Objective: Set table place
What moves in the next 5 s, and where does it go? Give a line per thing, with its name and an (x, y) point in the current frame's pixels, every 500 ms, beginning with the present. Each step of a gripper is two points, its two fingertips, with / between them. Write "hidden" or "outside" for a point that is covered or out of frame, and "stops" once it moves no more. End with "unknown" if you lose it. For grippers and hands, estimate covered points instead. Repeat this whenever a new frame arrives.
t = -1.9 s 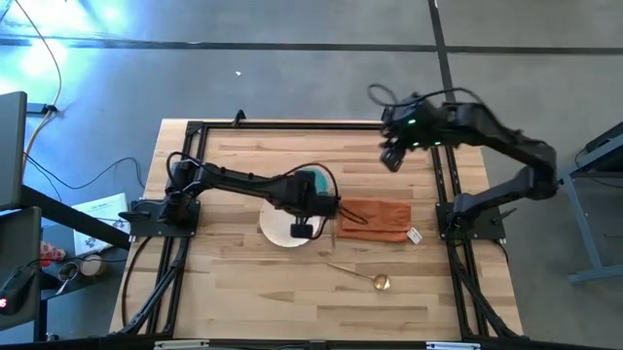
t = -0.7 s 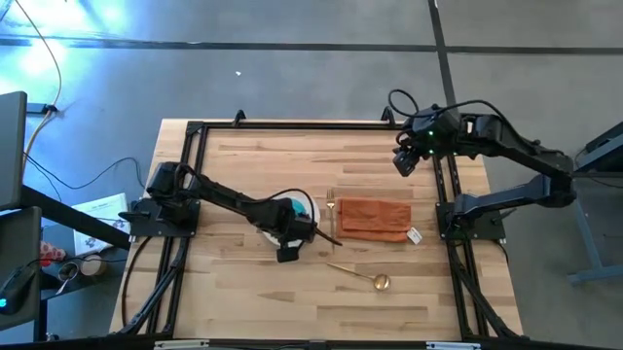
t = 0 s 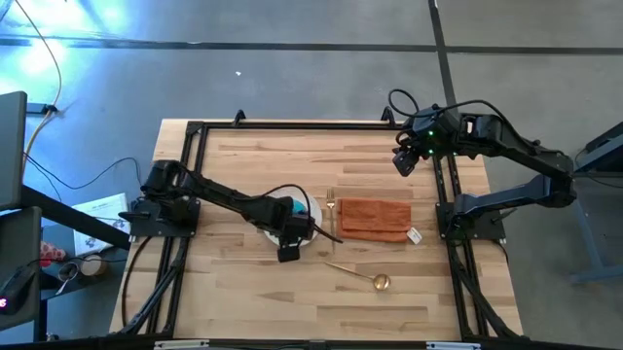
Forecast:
gold spoon: (360, 276) (360, 276) (360, 276) (360, 276) (360, 276) (362, 268) (357, 242) (344, 217) (336, 202) stops
robot's left gripper: (293, 231)/(294, 236) (314, 224)/(314, 235) (294, 198)/(295, 210) (271, 160)/(274, 171) (269, 156)/(271, 168) (270, 159)/(272, 171) (282, 167)/(283, 178) (304, 179)/(303, 191) (316, 187)/(314, 198) (324, 190)/(323, 199) (321, 194)/(321, 195)
robot's right gripper: (393, 150)/(400, 143) (398, 158)/(405, 151) (382, 215)/(388, 208) (371, 272)/(375, 265) (359, 281)/(365, 269) (365, 274)/(366, 273) (360, 234)/(360, 234) (345, 204)/(345, 204) (340, 202)/(340, 202) stops

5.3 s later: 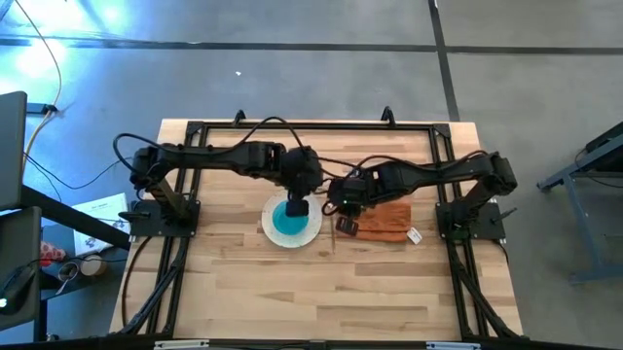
gold spoon: (331, 201) (282, 197) (271, 213) (270, 218) (271, 218) (275, 218) stops
folded orange napkin: (374, 220) (374, 220) (374, 220) (374, 220) (374, 220) (374, 220) (374, 220) (374, 220) (374, 220) (374, 220) (386, 220)
robot's left gripper: (315, 190)/(315, 190) (279, 195)/(279, 196) (263, 212)/(263, 212) (259, 216)/(260, 217) (261, 215)/(261, 217) (261, 209)/(263, 219) (264, 197)/(267, 206) (243, 166)/(244, 167) stops
robot's right gripper: (340, 209)/(342, 203) (357, 182)/(362, 172) (362, 166)/(368, 155) (359, 161)/(365, 151) (359, 162)/(364, 152) (359, 162)/(364, 152) (353, 169)/(359, 160) (339, 211)/(339, 211) (364, 230)/(364, 230) stops

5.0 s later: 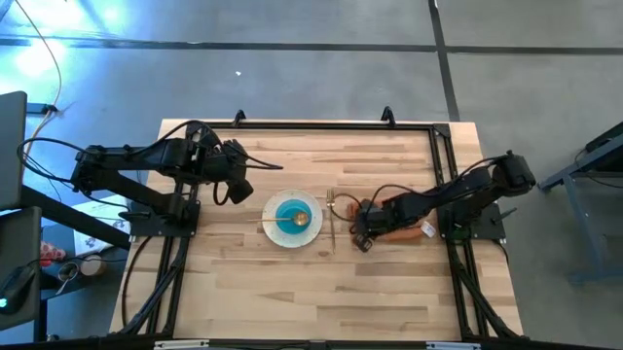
robot's left gripper: (241, 165)/(241, 165) (241, 165)/(241, 165) (241, 167)/(241, 167) (241, 168)/(241, 168) (241, 167)/(241, 167) (241, 167)/(241, 167) (241, 167)/(241, 167) (238, 165)/(238, 165) (243, 182)/(243, 182) (238, 185)/(238, 185) (239, 186)/(239, 186)
robot's right gripper: (365, 231)/(365, 231) (340, 227)/(340, 227) (334, 226)/(334, 226) (338, 198)/(338, 198) (336, 192)/(336, 192) (335, 191)/(335, 191) (332, 190)/(332, 190) (340, 176)/(340, 176) (360, 148)/(360, 148) (385, 160)/(385, 160) (393, 172)/(393, 172)

